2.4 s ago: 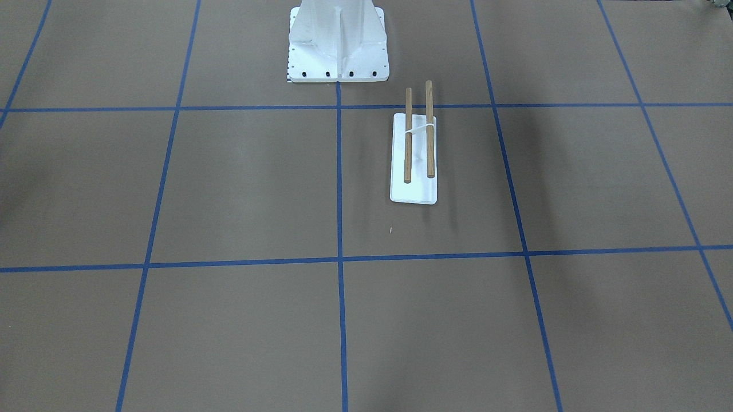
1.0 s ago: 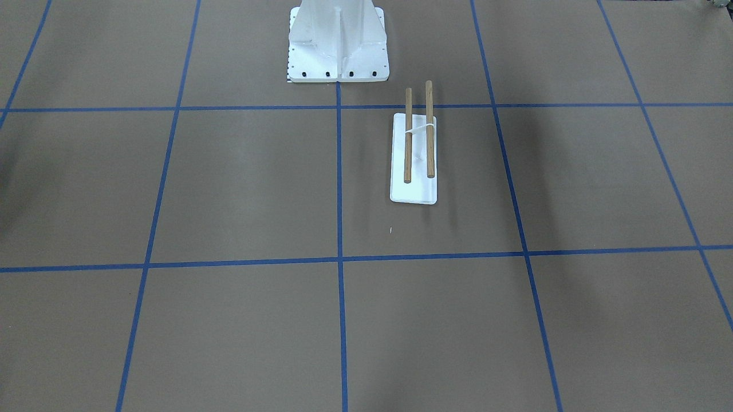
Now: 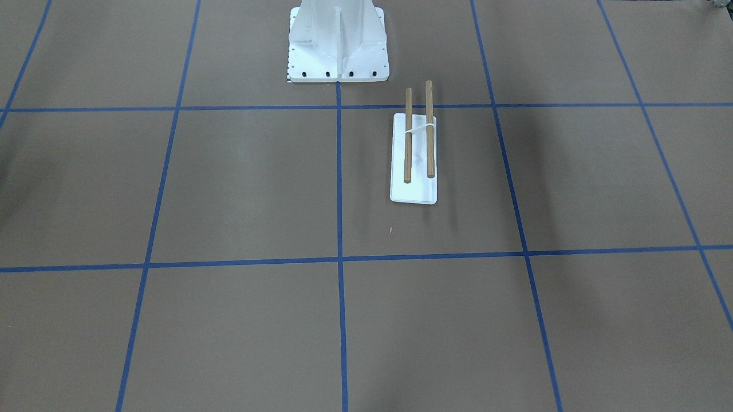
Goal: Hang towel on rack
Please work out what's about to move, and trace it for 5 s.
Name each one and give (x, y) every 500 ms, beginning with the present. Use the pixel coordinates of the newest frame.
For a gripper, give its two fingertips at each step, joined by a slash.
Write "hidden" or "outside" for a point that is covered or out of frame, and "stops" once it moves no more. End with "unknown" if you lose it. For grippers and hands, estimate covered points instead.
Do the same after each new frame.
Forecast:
blue towel: hidden hidden hidden hidden hidden hidden hidden (7, 272) (66, 242) (160, 194) (206, 177)
robot's left gripper: outside outside outside outside outside outside outside outside outside/(697, 189) (609, 210)/(571, 196) (468, 187)/(434, 181)
robot's right gripper: outside outside outside outside outside outside outside outside outside (130, 145)/(128, 145) (188, 121)/(187, 121)

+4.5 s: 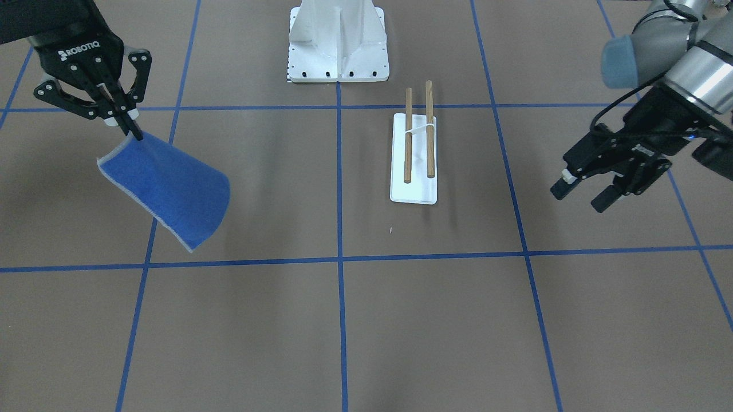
blue towel: (168, 190) (209, 176) (249, 165) (283, 163) (318, 161) (326, 159) (326, 156) (326, 154) (347, 144) (379, 135) (409, 134)
robot's left gripper: (596, 209)/(558, 196) (460, 184)/(426, 179) (395, 157)/(363, 156) (355, 147)/(325, 149) (342, 147)/(319, 154) (335, 154)/(321, 160) (330, 156)/(323, 159) (327, 157)/(326, 157) (339, 148)/(338, 148) (387, 124)/(387, 124) (413, 117)/(412, 117)
robot's right gripper: (136, 141)/(135, 142) (192, 120)/(191, 120) (250, 112)/(249, 112) (305, 117)/(304, 118) (326, 105)/(325, 106) (330, 98)/(329, 99) (323, 92)/(320, 94) (327, 78)/(304, 98) (303, 89)/(255, 124) (221, 185)/(165, 203) (128, 247)/(66, 264)

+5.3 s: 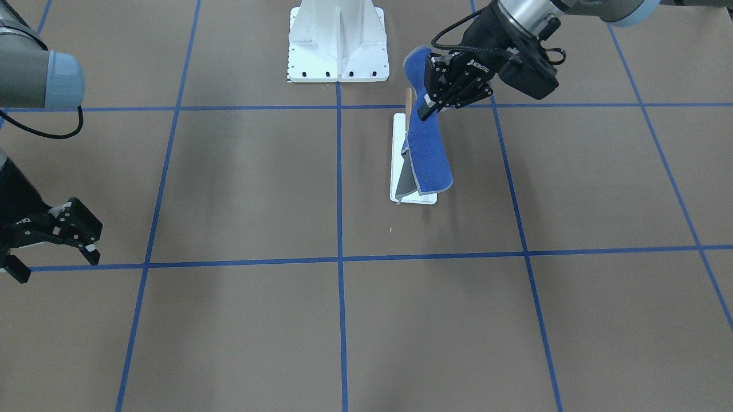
blue towel: (424, 133) (425, 147) (426, 160) (425, 164) (423, 167) stops
robot's left gripper: (422, 119)/(421, 118) (430, 125)/(429, 124) (432, 135)/(431, 133) (423, 142)/(423, 141) (439, 145)/(439, 144) (450, 161)/(439, 144) (515, 200)/(482, 164) (667, 233)/(611, 206) outside outside outside
robot's right gripper: (96, 262)/(30, 279) (55, 274)/outside (30, 280)/outside (8, 283)/outside outside outside outside outside outside outside outside

